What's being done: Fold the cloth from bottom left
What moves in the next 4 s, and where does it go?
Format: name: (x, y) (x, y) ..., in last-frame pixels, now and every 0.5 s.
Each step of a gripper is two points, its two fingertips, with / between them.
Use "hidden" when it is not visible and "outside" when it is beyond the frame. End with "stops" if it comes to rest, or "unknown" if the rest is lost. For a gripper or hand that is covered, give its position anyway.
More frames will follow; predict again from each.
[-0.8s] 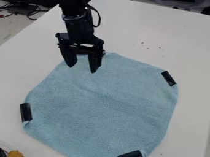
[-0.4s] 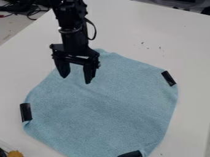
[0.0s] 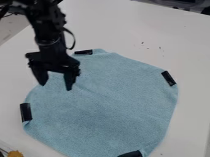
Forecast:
light blue cloth with black tape: (103, 105) (103, 105) (103, 105) (101, 105) (99, 105) (86, 104) (81, 102) (87, 101) (93, 100)
black robot gripper: (43, 86)/(69, 90) (26, 99)/(52, 103) (10, 112)/(35, 115) (10, 116)/(27, 118) (20, 113)/(25, 116) (9, 101)/(13, 103) (15, 91)/(20, 92) (47, 83)/(55, 84) (79, 75)/(89, 76)

